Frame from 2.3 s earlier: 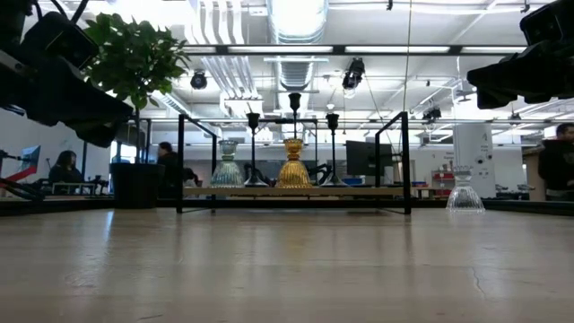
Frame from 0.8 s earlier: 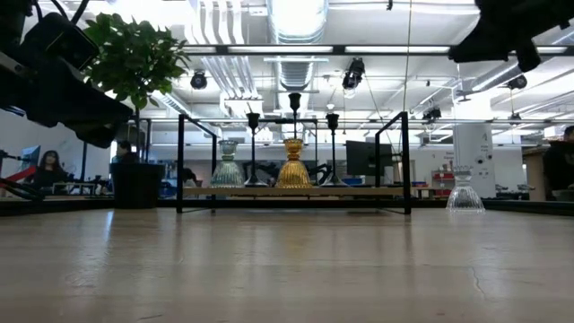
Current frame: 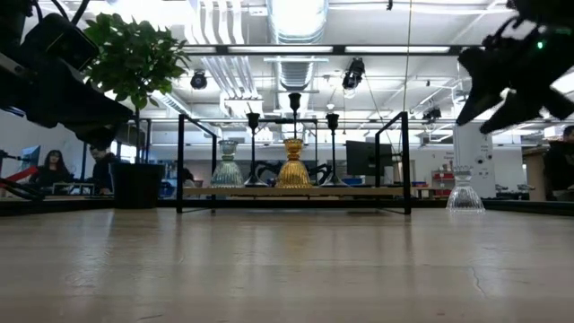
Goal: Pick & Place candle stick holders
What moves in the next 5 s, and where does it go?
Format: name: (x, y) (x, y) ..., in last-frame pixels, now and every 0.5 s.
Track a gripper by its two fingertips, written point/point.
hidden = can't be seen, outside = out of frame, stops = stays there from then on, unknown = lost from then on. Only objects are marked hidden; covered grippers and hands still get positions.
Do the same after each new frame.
robot's right gripper: (458, 124)/(478, 132) (450, 150)/(477, 160) (456, 167)/(483, 172) (453, 170)/(489, 171) (444, 177)/(477, 176) (440, 176)/(473, 175) (439, 179)/(471, 178) (443, 183)/(470, 183) (451, 184)/(463, 183) (446, 184)/(457, 184) (456, 177)/(466, 178)

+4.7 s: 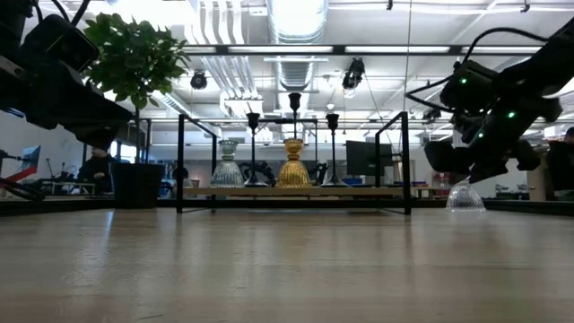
clear ribbed glass candlestick holder: (465, 189) (466, 183) (463, 170) (450, 130) (428, 89) (355, 66) (284, 118) (304, 124) (324, 130) (335, 137) (341, 145)
robot's right gripper: (452, 184)/(463, 184) (457, 176)/(467, 178) (446, 155)/(450, 163) (432, 107)/(434, 119) (408, 70)/(412, 85) (347, 43)/(357, 56) (279, 103)/(293, 111) (301, 105)/(315, 108) (312, 119)/(326, 121) (336, 139)/(349, 140) (343, 145)/(356, 146)

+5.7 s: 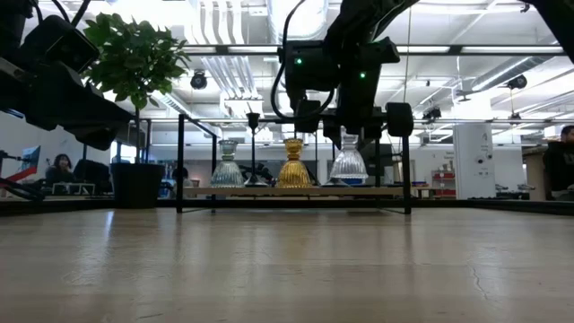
robot's right gripper: (341, 147)/(354, 147) (343, 149)/(356, 149) (344, 153)/(356, 154) (346, 158)/(359, 158) (345, 156)/(357, 155) (344, 157)/(356, 157) (342, 158)/(358, 158) (338, 157)/(361, 157) (332, 157)/(365, 157) (329, 156)/(362, 157) (326, 152)/(357, 153)

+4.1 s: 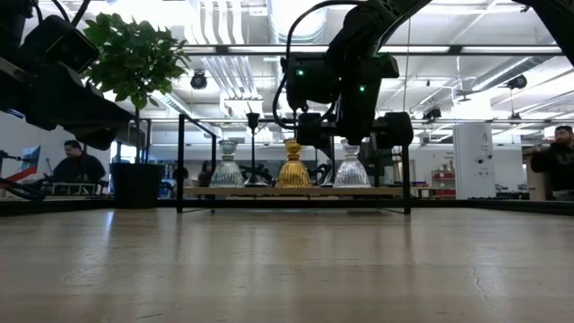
robot's right gripper: (332, 157)/(364, 157) (329, 155)/(360, 156) (330, 152)/(361, 152) (350, 72)/(379, 80) outside (457, 26)/(457, 27) (429, 77)/(429, 77) (444, 106)/(444, 106) (457, 78)/(457, 78) (455, 88)/(455, 88) (454, 94)/(454, 94)

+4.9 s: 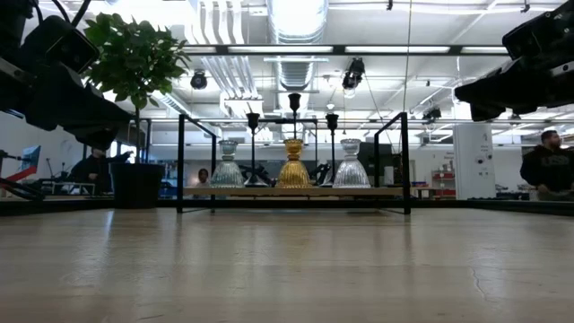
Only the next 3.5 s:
robot's left gripper: (128, 96)/(127, 95) (119, 64)/(118, 62) (118, 40)/(117, 39) (125, 59)/(123, 59) (131, 64)/(130, 64) stops

